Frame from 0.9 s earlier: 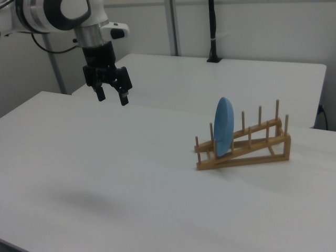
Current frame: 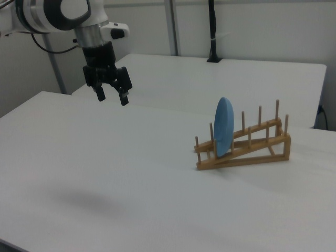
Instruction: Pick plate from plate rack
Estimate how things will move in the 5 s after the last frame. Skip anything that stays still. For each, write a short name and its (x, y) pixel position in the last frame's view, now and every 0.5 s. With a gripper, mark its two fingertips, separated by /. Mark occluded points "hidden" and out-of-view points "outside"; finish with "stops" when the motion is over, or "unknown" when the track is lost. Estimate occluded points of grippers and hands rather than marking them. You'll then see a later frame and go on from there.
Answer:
blue plate: (224, 127) (224, 127) (224, 127) (224, 127) (224, 127) (224, 127) (225, 127) (223, 126) (220, 125) (204, 127) (187, 129)
gripper: (125, 104)/(104, 101) (128, 103)/(106, 99) (134, 102)/(113, 99) (154, 99)/(133, 99) (211, 108)/(195, 107) (239, 127)/(228, 125) (237, 122)/(226, 121) (232, 128)/(225, 127) (233, 128)/(231, 128) (239, 98)/(238, 98) (218, 106)/(217, 106)

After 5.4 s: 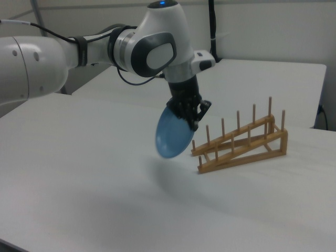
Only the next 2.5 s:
blue plate: (175, 131) (135, 165) (110, 187) (105, 193) (103, 196) (103, 196)
gripper: (195, 131)/(193, 130) (159, 163)/(157, 163) (136, 193)/(134, 192) (152, 186)/(133, 183) (158, 148)/(130, 147) (146, 113)/(119, 112)

